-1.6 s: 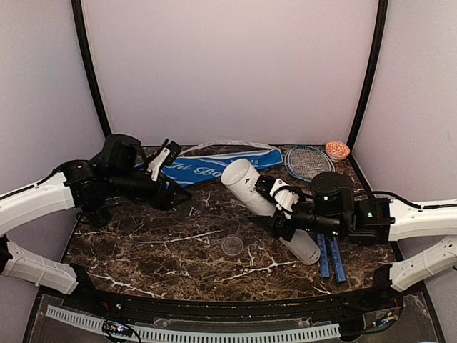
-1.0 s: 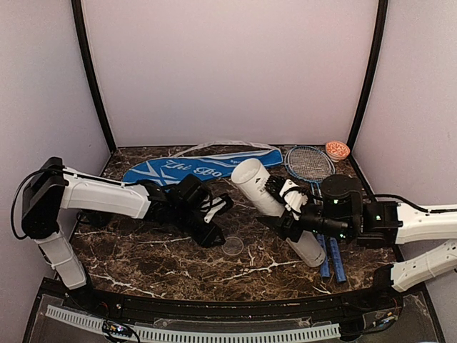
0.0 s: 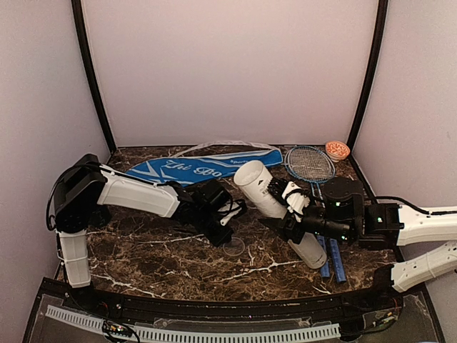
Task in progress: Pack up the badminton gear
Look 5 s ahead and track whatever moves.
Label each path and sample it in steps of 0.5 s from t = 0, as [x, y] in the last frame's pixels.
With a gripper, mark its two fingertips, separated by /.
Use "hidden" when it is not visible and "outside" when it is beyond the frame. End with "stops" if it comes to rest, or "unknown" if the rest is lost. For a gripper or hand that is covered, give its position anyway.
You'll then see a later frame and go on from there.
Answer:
white shuttlecock tube: [280, 214] [278, 215] [273, 215] [267, 216] stops
clear plastic lid: [233, 247] [210, 203] [197, 169] [208, 173] [216, 182] [218, 184] [221, 186] stops
robot's left gripper: [229, 240]/[229, 240] [205, 209]/[205, 209] [180, 148]/[181, 148] [208, 170]/[208, 171] [212, 172]/[212, 172] [216, 175]/[216, 176] [220, 178]/[221, 178] [219, 177]/[220, 177] [222, 180]/[223, 180] [223, 181]/[223, 181] [222, 175]/[232, 188]
robot's right gripper: [260, 219]/[272, 197] [260, 219]/[272, 198] [253, 224]/[264, 201] [245, 224]/[255, 201] [245, 226]/[254, 202] [245, 226]/[254, 202] [245, 227]/[255, 203] stops

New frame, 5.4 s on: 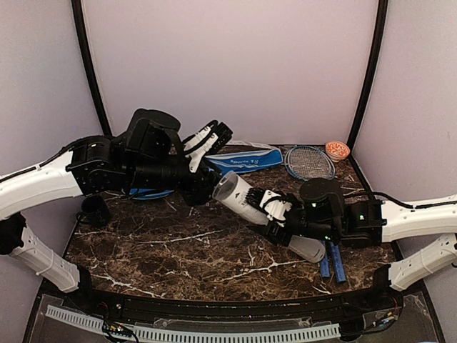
white shuttlecock tube: [268, 217] [266, 213] [262, 211] [260, 211] [258, 213] [255, 217] [254, 220] stops
clear plastic lid: [225, 185] [228, 179] [227, 176] [226, 175] [224, 179] [220, 187] [218, 191] [218, 192] [217, 192] [220, 192] [222, 191]
robot's left gripper: [221, 173]/[232, 187] [215, 167]/[226, 180] [208, 161]/[220, 175] [199, 150]/[210, 166] [204, 173]/[206, 184] [196, 196]/[194, 208] [204, 202]/[201, 219] [212, 201]/[208, 223] [218, 196]/[214, 220] [221, 195]/[217, 221] [226, 195]/[223, 222]
robot's right gripper: [248, 225]/[258, 202] [245, 221]/[256, 199] [242, 220]/[253, 197] [241, 219]/[253, 196] [240, 223]/[251, 199] [238, 232]/[245, 207] [236, 236]/[242, 210] stops

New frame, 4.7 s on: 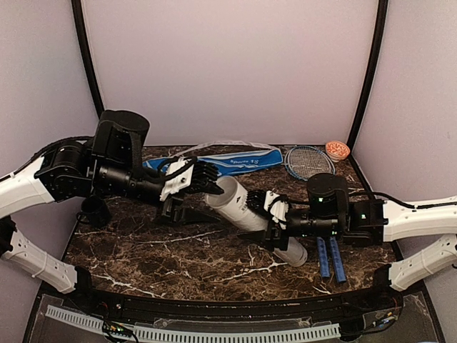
white shuttlecock tube: [256, 221] [256, 221] [258, 220] [258, 220] [257, 220] [259, 210] [251, 192] [236, 194] [230, 193] [213, 191] [153, 186]
clear plastic lid: [221, 191] [222, 191] [224, 190] [225, 190] [223, 189] [236, 157] [252, 115] [245, 111] [241, 108] [220, 107] [146, 120]
robot's left gripper: [223, 195]/[219, 223] [230, 195]/[226, 222] [230, 199]/[226, 225] [226, 203]/[221, 229] [223, 199]/[219, 229] [174, 142]/[187, 169] [202, 190]/[214, 212] [219, 187]/[232, 202] [227, 193]/[236, 203] [214, 193]/[224, 202] [140, 186]/[156, 184]
robot's right gripper: [238, 236]/[244, 211] [238, 236]/[244, 210] [240, 236]/[245, 210] [240, 236]/[245, 210] [238, 235]/[244, 210] [239, 214]/[249, 193] [237, 162]/[247, 156] [219, 165]/[222, 163] [216, 166]/[217, 164] [218, 164]/[222, 162] [247, 164]/[258, 163]

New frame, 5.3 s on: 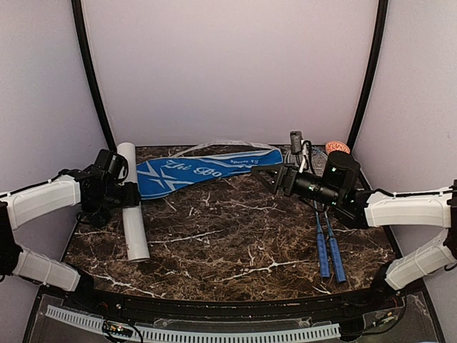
white shuttlecock tube: [131, 202] [119, 218] stops
clear plastic lid: [126, 146] hidden hidden hidden hidden hidden hidden [115, 177] hidden hidden [115, 177]
blue racket bag: [194, 171] [194, 171] [194, 171] [194, 171] [194, 170] [203, 162] [223, 169] [223, 211] [220, 211] [218, 207] [218, 207]
robot's left gripper: [123, 200]/[139, 198] [102, 200]/[127, 199] [126, 181]/[149, 183] [190, 164]/[203, 174] [200, 174]/[208, 185] [202, 174]/[202, 174] [211, 162]/[211, 163] [202, 204]/[201, 214] [190, 162]/[202, 182] [173, 192]/[192, 194] [169, 213]/[186, 209]
robot's right gripper: [252, 170]/[265, 167] [254, 170]/[266, 168] [260, 168]/[273, 166] [278, 166]/[290, 164] [284, 168]/[297, 166] [287, 168]/[300, 166] [297, 156]/[311, 152] [296, 162]/[311, 155] [274, 187]/[290, 183] [258, 194]/[271, 191] [252, 213]/[263, 211]

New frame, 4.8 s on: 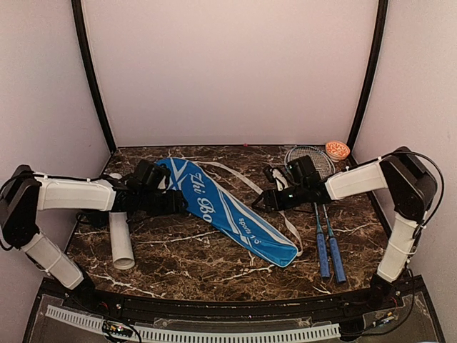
blue racket bag: [218, 207] [218, 207] [214, 216] stops
blue badminton racket: [321, 199] [321, 199] [321, 199] [321, 199] [321, 199] [321, 199] [321, 199] [321, 199] [321, 196] [319, 186] [318, 179]
robot's left gripper: [169, 208]/[187, 205] [176, 208]/[191, 204] [182, 193]/[196, 190] [194, 190]/[206, 188] [175, 175]/[189, 174] [171, 171]/[186, 171] [182, 177]/[197, 179] [188, 179]/[203, 181] [191, 182]/[206, 185] [217, 198]/[228, 202] [221, 211]/[232, 217]
robot's right gripper: [253, 206]/[265, 204] [252, 221]/[261, 220] [234, 252]/[242, 250] [228, 249]/[236, 248] [234, 236]/[244, 234] [304, 186]/[315, 191] [321, 207]/[329, 211] [321, 208]/[325, 211] [325, 205]/[326, 205] [325, 184]/[326, 184] [319, 186]/[320, 187]

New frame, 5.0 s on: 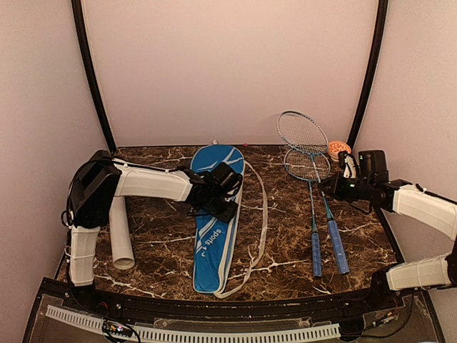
blue racket bag: [216, 213] [217, 213] [217, 212] [215, 210] [214, 209] [214, 209] [213, 209] [213, 208] [211, 205] stops
blue badminton racket: [318, 179] [317, 181] [316, 183] [314, 184] [312, 187] [311, 188] [311, 188] [311, 188] [308, 194] [296, 209] [281, 227]
robot's left gripper: [222, 210]/[233, 216] [223, 212]/[233, 218] [227, 212]/[235, 217] [230, 216]/[231, 216] [227, 201]/[227, 202] [223, 205]/[231, 208] [222, 214]/[230, 217] [224, 219]/[227, 220] [222, 211]/[223, 212] [215, 195]/[216, 195] [220, 194]/[220, 195]
robot's right gripper: [319, 186]/[320, 186] [318, 189]/[319, 189] [317, 191]/[318, 191] [316, 191]/[317, 192] [312, 194]/[314, 195] [313, 196]/[314, 196] [312, 196]/[314, 196] [312, 196]/[313, 196] [311, 198]/[313, 199] [304, 233]/[305, 233] [288, 245]/[289, 244]

